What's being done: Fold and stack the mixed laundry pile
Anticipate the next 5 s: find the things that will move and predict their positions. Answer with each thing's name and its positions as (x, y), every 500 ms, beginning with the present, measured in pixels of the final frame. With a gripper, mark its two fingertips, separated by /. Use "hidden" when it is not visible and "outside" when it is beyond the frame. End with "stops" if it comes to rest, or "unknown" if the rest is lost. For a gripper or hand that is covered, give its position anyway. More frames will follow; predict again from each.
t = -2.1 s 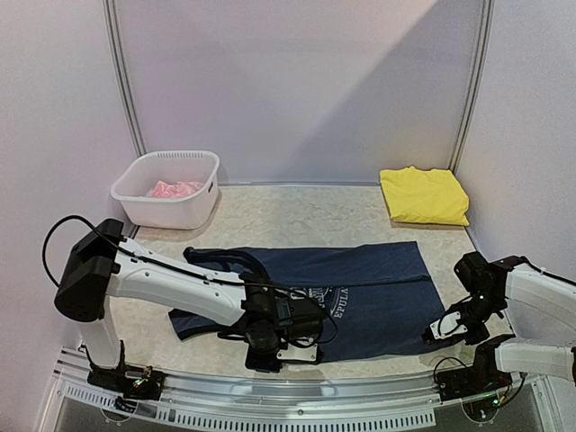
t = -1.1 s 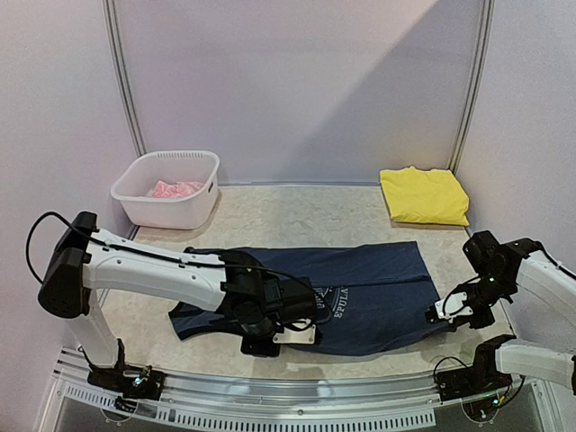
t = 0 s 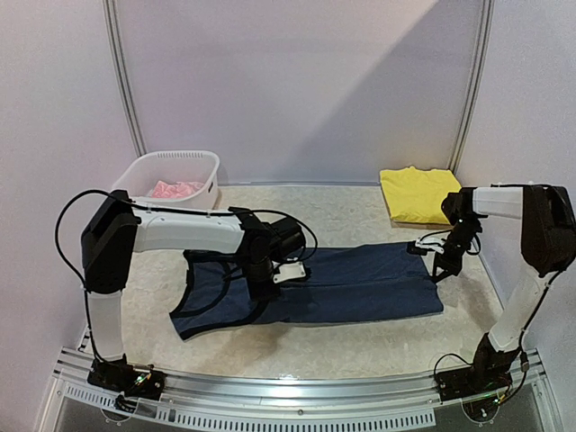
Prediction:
robot's left gripper: (265, 293)/(266, 294) (263, 291)/(264, 291) (263, 286)/(264, 287) (256, 277)/(260, 285) (215, 310)/(218, 318) (197, 327)/(201, 337) (194, 328)/(195, 330) (210, 327)/(210, 327) (203, 330)/(206, 337) (223, 286)/(232, 297) (212, 269)/(228, 283)
robot's right gripper: (435, 280)/(435, 280) (431, 281)/(431, 280) (431, 276)/(431, 275) (431, 274)/(434, 268) (436, 265)/(440, 257) (434, 267)/(438, 259) (433, 268)/(437, 260) (433, 269)/(437, 262) (432, 270)/(435, 262) (431, 295)/(432, 286) (433, 310)/(433, 299)

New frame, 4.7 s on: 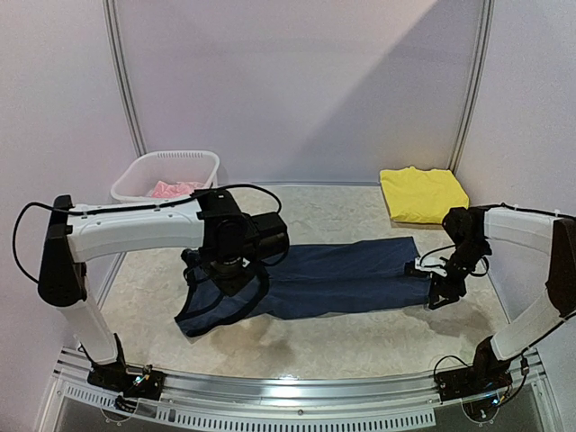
navy blue tank top: (304, 281) (304, 281) (309, 282) (314, 282) (327, 284) (333, 285) (334, 285) (336, 285) stops
robot's left gripper: (219, 275)/(229, 286) (201, 258)/(225, 274) (179, 300)/(203, 303) (182, 307)/(206, 310) (226, 332)/(241, 348) (225, 334)/(231, 353) (219, 338)/(219, 338) (215, 310)/(215, 310) (216, 306)/(217, 307) (215, 284)/(219, 292) (243, 248)/(251, 257)
robot's right gripper: (431, 307)/(431, 296) (434, 304)/(434, 296) (435, 297)/(435, 280) (439, 295)/(439, 293) (461, 300)/(461, 299) (463, 302)/(463, 300) (463, 302)/(463, 300) (464, 303)/(465, 301) (466, 304)/(466, 302) (467, 306)/(467, 302) (471, 296)/(471, 279)

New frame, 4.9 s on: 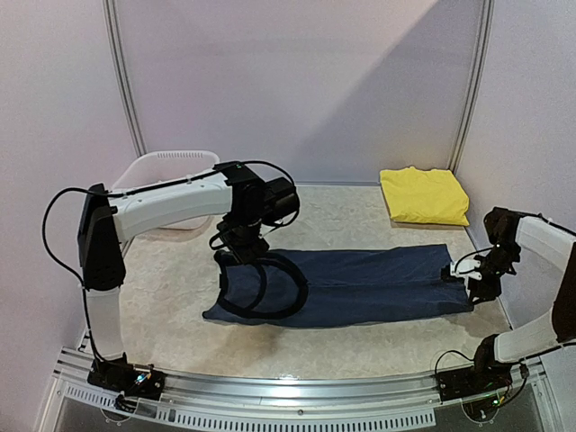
navy blue tank top: (339, 286) (339, 286) (339, 286) (339, 286) (339, 286) (339, 286) (339, 286) (328, 282) (323, 281) stops
robot's left gripper: (237, 250)/(244, 259) (296, 275)/(306, 281) (318, 301)/(325, 304) (241, 302)/(258, 303) (194, 321)/(209, 312) (203, 322)/(215, 312) (214, 314)/(214, 314) (200, 285)/(200, 285) (200, 280)/(200, 280) (188, 288)/(196, 283) (181, 271)/(193, 265)
robot's right gripper: (471, 304)/(471, 289) (455, 261)/(457, 247) (437, 257)/(441, 248) (437, 263)/(442, 255) (438, 262)/(442, 253) (438, 262)/(442, 252) (437, 263)/(441, 253) (440, 270)/(444, 259) (442, 266)/(445, 256) (437, 262)/(440, 253) (434, 264)/(437, 256)

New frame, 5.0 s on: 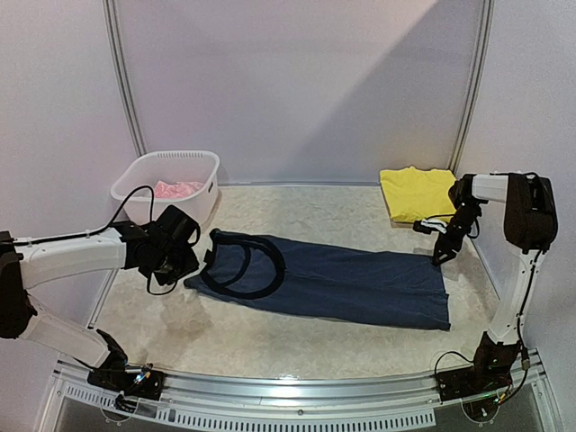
navy blue tank top: (321, 282) (324, 282) (336, 286) (351, 292) (351, 291) (351, 287) (345, 276) (336, 268) (327, 260) stops
robot's left gripper: (180, 272)/(192, 265) (188, 278)/(201, 273) (203, 266)/(216, 263) (238, 238)/(254, 236) (242, 243)/(254, 243) (253, 239)/(253, 239) (254, 214)/(254, 214) (244, 194)/(244, 194) (241, 176)/(256, 179) (389, 261)/(397, 277) (385, 320)/(389, 338)
robot's right gripper: (434, 264)/(437, 256) (435, 261)/(436, 258) (460, 283)/(461, 283) (473, 295)/(475, 293) (476, 287)/(478, 282) (475, 287)/(478, 283) (475, 288)/(478, 284) (474, 284)/(477, 279) (468, 283)/(471, 279) (466, 274)/(469, 269) (464, 272)/(467, 268)

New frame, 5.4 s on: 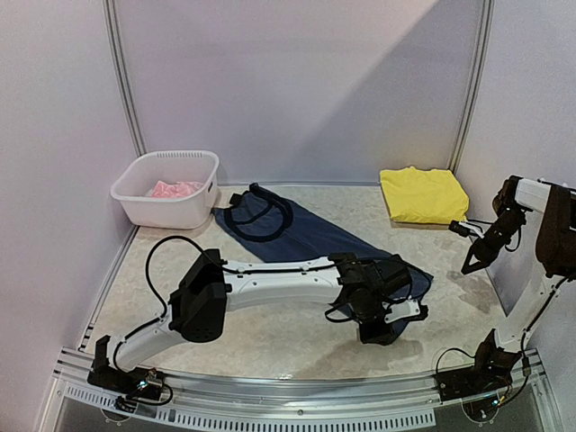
navy blue tank top: (325, 258) (325, 258) (325, 258) (325, 258) (322, 264) (307, 276) stops
robot's left gripper: (387, 336)/(388, 345) (367, 352)/(367, 352) (394, 331)/(393, 348) (393, 334)/(391, 348) (375, 354)/(375, 354) (334, 381)/(334, 381) (360, 370)/(364, 393) (338, 368)/(342, 390) (330, 367)/(334, 385) (329, 367)/(333, 381) (330, 371)/(332, 379)
robot's right gripper: (463, 272)/(466, 268) (461, 273)/(464, 269) (459, 273)/(462, 270) (459, 274)/(462, 270) (459, 274)/(462, 270) (455, 284)/(456, 279) (454, 303)/(448, 287) (431, 324)/(420, 307) (420, 329)/(409, 312) (417, 338)/(406, 321) (409, 331)/(404, 324)

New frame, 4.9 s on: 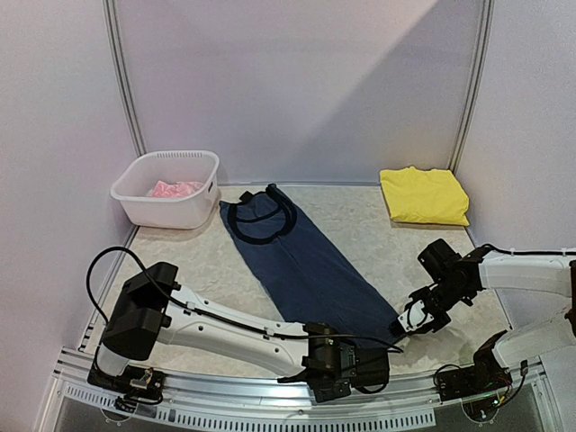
navy blue tank top: (306, 276) (309, 275) (306, 267) (302, 255) (297, 248) (294, 243) (291, 239) stops
robot's left gripper: (330, 369)/(332, 379) (333, 375)/(334, 375) (337, 344)/(337, 344) (296, 295)/(296, 295) (270, 259)/(270, 259) (269, 261)/(269, 261) (262, 249)/(262, 249) (255, 230)/(268, 238) (307, 255)/(321, 267) (311, 271)/(322, 281) (313, 271)/(325, 282)
robot's right gripper: (411, 334)/(403, 322) (413, 323)/(412, 322) (404, 285)/(403, 283) (370, 240)/(370, 239) (343, 220)/(343, 219) (335, 219)/(336, 218) (328, 210)/(328, 208) (328, 217)/(332, 206) (354, 231)/(358, 220) (356, 249)/(360, 243) (368, 241)/(373, 236)

